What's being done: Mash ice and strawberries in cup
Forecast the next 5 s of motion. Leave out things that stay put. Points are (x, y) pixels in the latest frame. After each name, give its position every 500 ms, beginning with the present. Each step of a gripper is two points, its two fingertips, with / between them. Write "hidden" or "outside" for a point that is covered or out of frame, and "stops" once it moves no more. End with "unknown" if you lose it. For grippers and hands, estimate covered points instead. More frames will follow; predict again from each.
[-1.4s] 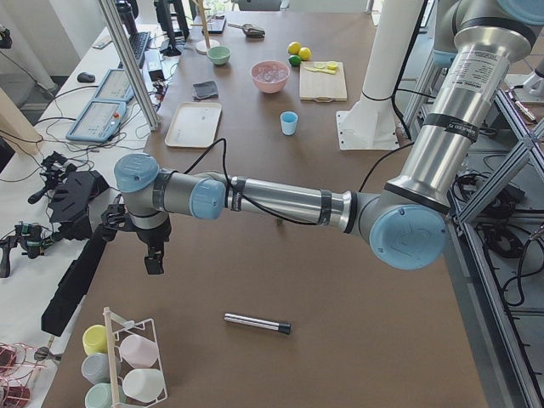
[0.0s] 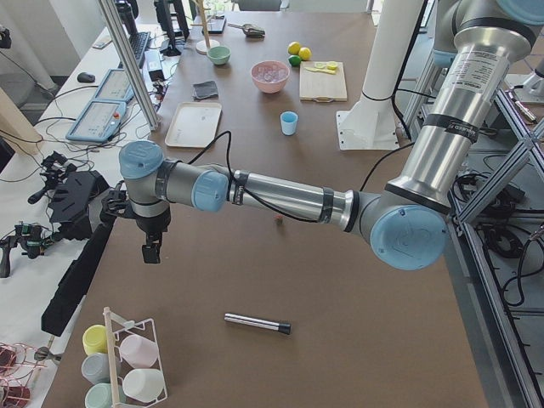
robot's left gripper: (156, 261)/(164, 233) (157, 259)/(164, 231) (157, 258)/(164, 230) (155, 256)/(163, 227) (151, 250)/(159, 222) (149, 244)/(158, 217) (149, 236)/(158, 209) stops
robot's right gripper: outside outside outside outside outside (237, 7)/(239, 1) (242, 17)/(243, 11) (246, 32)/(247, 25) (252, 47)/(251, 38) (255, 54)/(254, 45) (260, 62)/(259, 52)

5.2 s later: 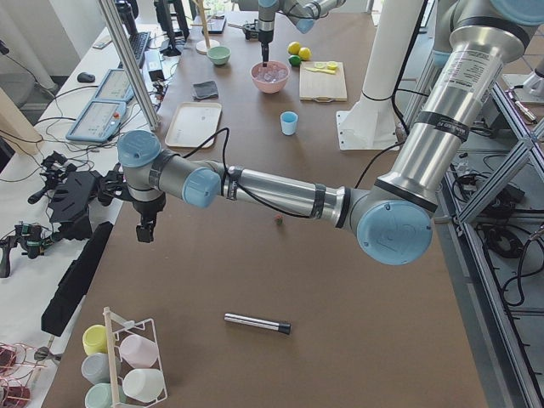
clear ice cube: (271, 77) (271, 77) (271, 77) (271, 77) (271, 77) (269, 76) (262, 69) (256, 62) (252, 59) (261, 73) (270, 87)
robot's left gripper: (150, 239)/(159, 212) (149, 240)/(158, 212) (147, 243)/(157, 215) (146, 243)/(155, 216) (146, 244)/(156, 216) (147, 246)/(157, 218) (147, 246)/(156, 218) (148, 243)/(157, 216) (151, 239)/(161, 213) (145, 227)/(156, 201) (146, 226)/(157, 201)
robot's right gripper: (262, 65)/(261, 55) (264, 72)/(262, 61) (265, 75)/(263, 64) (267, 77)/(265, 67) (268, 79)/(267, 71) (267, 76)/(266, 73) (261, 67)/(261, 64) (251, 55)/(250, 53) (247, 56)/(246, 54) (256, 69)/(255, 67) (269, 85)/(266, 83)

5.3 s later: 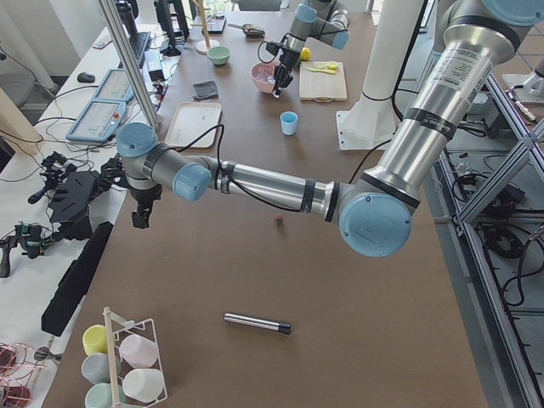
clear ice cube: (275, 95) (277, 104) (280, 109) (284, 111) hidden hidden hidden hidden hidden hidden hidden
robot's left gripper: (146, 226)/(157, 200) (144, 228)/(155, 202) (144, 230)/(155, 204) (145, 231)/(156, 205) (145, 234)/(155, 208) (147, 238)/(157, 211) (149, 234)/(160, 208) (148, 230)/(159, 203) (147, 224)/(159, 198) (147, 220)/(160, 194) (146, 219)/(159, 193)
robot's right gripper: (273, 93)/(271, 91) (274, 103)/(272, 101) (277, 108)/(274, 106) (281, 111)/(278, 108) (284, 112)/(281, 108) (282, 105)/(274, 98) (262, 85)/(256, 78) (252, 62)/(248, 56) (254, 57)/(252, 51) (260, 65)/(259, 57) (263, 73)/(261, 65)

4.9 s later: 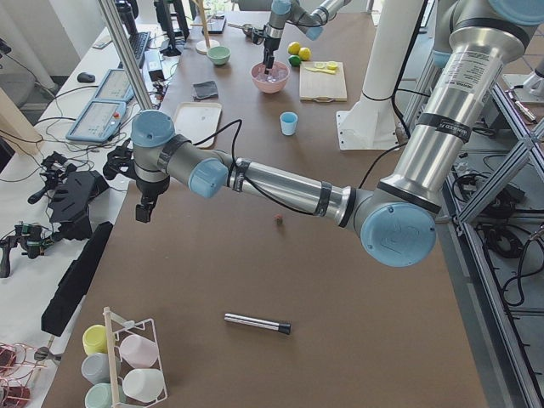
clear ice cube: (269, 79) (269, 79) (269, 79) (269, 79) (269, 78) (263, 70) (259, 69) (255, 71) (262, 79) (269, 87) (274, 96)
robot's left gripper: (147, 219)/(160, 194) (146, 218)/(159, 192) (146, 217)/(159, 191) (145, 216)/(159, 190) (145, 216)/(159, 191) (145, 214)/(159, 189) (150, 207)/(163, 182) (150, 204)/(164, 179) (151, 203)/(165, 178) (153, 208)/(166, 183) (153, 210)/(166, 184)
robot's right gripper: (263, 72)/(261, 64) (264, 76)/(262, 69) (265, 79)/(264, 71) (267, 80)/(265, 73) (266, 78)/(265, 75) (261, 70)/(261, 66) (252, 65)/(252, 61) (253, 70)/(251, 67) (260, 79)/(258, 76) (268, 87)/(265, 84) (274, 96)/(270, 94)

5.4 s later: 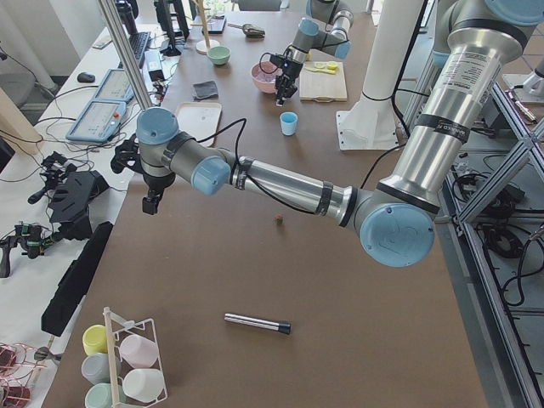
robot's right gripper: (276, 103)/(273, 100) (278, 107)/(275, 104) (282, 110)/(279, 107) (285, 111)/(281, 108) (288, 111)/(278, 103) (276, 99)/(267, 91) (265, 81)/(258, 75) (256, 68)/(251, 63) (254, 54)/(250, 48) (256, 50)/(253, 44) (256, 51)/(254, 45)

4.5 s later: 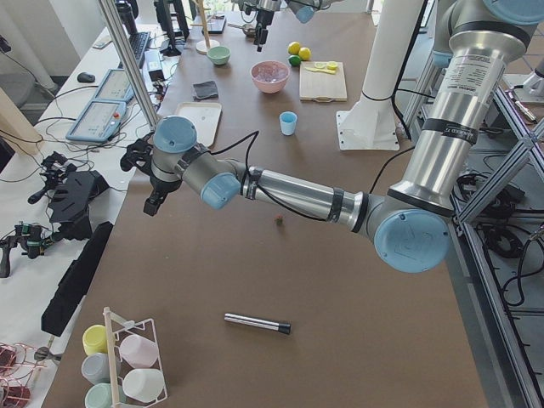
robot's left gripper: (153, 211)/(170, 188) (153, 213)/(170, 190) (154, 213)/(170, 190) (159, 207)/(175, 183) (158, 201)/(174, 177) (154, 197)/(171, 174) stops
robot's right gripper: (256, 50)/(252, 44) (256, 51)/(254, 45) (261, 60)/(259, 53) (264, 66)/(261, 57) (266, 71)/(263, 61) (267, 75)/(264, 64) (267, 77)/(265, 66) (266, 78)/(264, 67) (266, 81)/(264, 70) (265, 80)/(264, 74) (264, 75)/(263, 72)

